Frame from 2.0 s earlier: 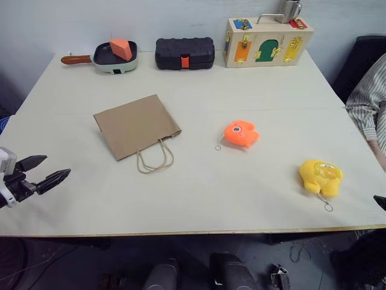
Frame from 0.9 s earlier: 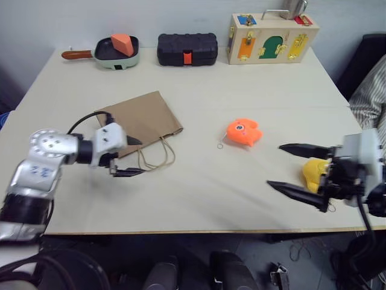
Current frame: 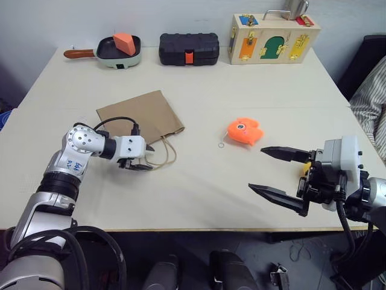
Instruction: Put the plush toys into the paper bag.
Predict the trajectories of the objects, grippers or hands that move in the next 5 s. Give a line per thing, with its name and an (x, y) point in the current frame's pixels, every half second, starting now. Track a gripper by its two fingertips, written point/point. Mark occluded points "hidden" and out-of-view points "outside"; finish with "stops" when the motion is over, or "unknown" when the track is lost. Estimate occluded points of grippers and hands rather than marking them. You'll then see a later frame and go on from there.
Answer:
brown paper bag: (139, 124) (141, 123) (160, 141) (166, 147) (165, 149) (164, 151) (163, 149) (161, 145) (158, 142) stops
orange fish plush toy: (244, 131) (244, 131) (242, 131) (239, 130) (236, 130) (234, 129) (234, 129) (234, 129) (234, 129) (230, 130) (211, 133)
yellow duck plush toy: (323, 176) (323, 176) (322, 175) (319, 173) (316, 171) stops
left gripper: (155, 150)/(153, 168) (162, 152)/(162, 155) (184, 126)/(184, 127) (200, 128)/(200, 130) (195, 113)/(195, 115) (190, 97)/(191, 99) (190, 105)/(191, 107) (191, 111)/(191, 113) (189, 115)/(189, 117) (189, 112)/(189, 114) (188, 102)/(188, 105)
right gripper: (261, 150)/(248, 185) (263, 144)/(249, 178) (239, 145)/(228, 166) (200, 148)/(197, 153) (190, 155)/(188, 158) (180, 162)/(179, 164) (183, 160)/(182, 162) (196, 147)/(194, 152) (238, 117)/(228, 132) (226, 127)/(222, 134) (207, 137)/(204, 137)

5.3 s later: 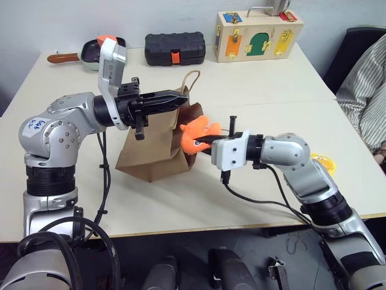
brown paper bag: (160, 141) (159, 141) (160, 142) (165, 143) (169, 142) (169, 142) (166, 141) (157, 140) (153, 140) (155, 141) (158, 142)
orange fish plush toy: (199, 135) (189, 143) (185, 149) (180, 156) (184, 154) (184, 152) (181, 150) (170, 149) stops
yellow duck plush toy: (314, 171) (312, 169) (311, 168) (313, 169) (320, 173) (285, 149) (217, 129) (181, 135) (176, 140) (179, 144) (183, 148)
left gripper: (188, 97)/(188, 99) (192, 106)/(192, 108) (196, 116)/(196, 118) (197, 118)/(197, 120) (195, 113)/(195, 115) (192, 106)/(192, 108) (189, 99)/(189, 101) (190, 98)/(190, 100) (188, 98)/(188, 101) (188, 100)/(188, 102) (189, 101)/(189, 104)
right gripper: (195, 143)/(194, 139) (188, 136)/(182, 149) (189, 124)/(178, 157) (222, 125)/(215, 159) (291, 153)/(282, 168) (280, 140)/(273, 146) (213, 125)/(209, 128) (175, 126)/(172, 131) (168, 120)/(164, 133) (189, 137)/(185, 145) (215, 160)/(213, 159)

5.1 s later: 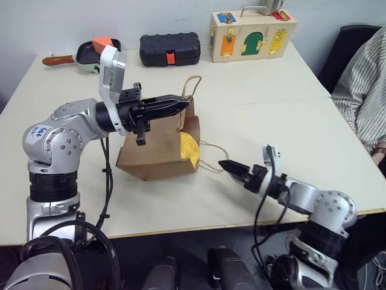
brown paper bag: (159, 143) (155, 149) (154, 150) (154, 150) (185, 138) (214, 120) (210, 123) (206, 127) stops
orange fish plush toy: (168, 150) (165, 153) (165, 154) (165, 154) (192, 142) (220, 120) (216, 127) (212, 134) (209, 138) (206, 137) (205, 136)
yellow duck plush toy: (184, 149) (181, 151) (180, 151) (180, 151) (202, 135) (220, 111) (212, 117) (205, 123) stops
left gripper: (189, 101)/(189, 104) (189, 99)/(189, 102) (188, 99)/(188, 101) (188, 99)/(188, 101) (186, 90)/(186, 92) (185, 77)/(185, 79) (174, 83)/(178, 94) (163, 90)/(172, 109) (157, 111)/(169, 135) (179, 133)/(192, 157) (191, 130)/(205, 152)
right gripper: (220, 164)/(218, 162) (217, 164)/(212, 157) (209, 168)/(205, 161) (206, 161)/(203, 153) (230, 129)/(228, 123) (249, 92)/(249, 90) (250, 100)/(244, 110) (252, 108)/(239, 129) (247, 127)/(236, 149) (210, 148)/(209, 150) (200, 148)/(199, 150)

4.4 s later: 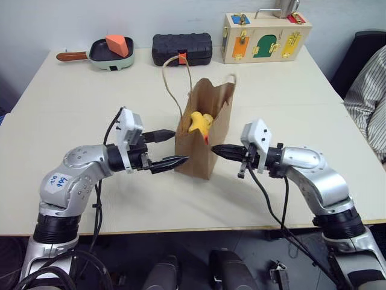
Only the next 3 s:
brown paper bag: (204, 129) (205, 128) (204, 127) (209, 126) (223, 128) (223, 138) (222, 148)
orange fish plush toy: (206, 137) (206, 136) (204, 135) (209, 135) (219, 138) (218, 145) (216, 153)
yellow duck plush toy: (200, 125) (203, 124) (201, 122) (207, 123) (222, 126) (223, 134) (224, 143)
left gripper: (176, 134)/(189, 158) (191, 130)/(204, 154) (189, 126)/(205, 146) (191, 130)/(198, 139) (190, 135)/(191, 138) (169, 137)/(169, 149) (147, 139)/(146, 160)
right gripper: (212, 147)/(211, 150) (200, 148)/(199, 150) (198, 149)/(197, 152) (211, 147)/(210, 149) (246, 144)/(243, 153) (277, 143)/(271, 164) (307, 143)/(300, 175)

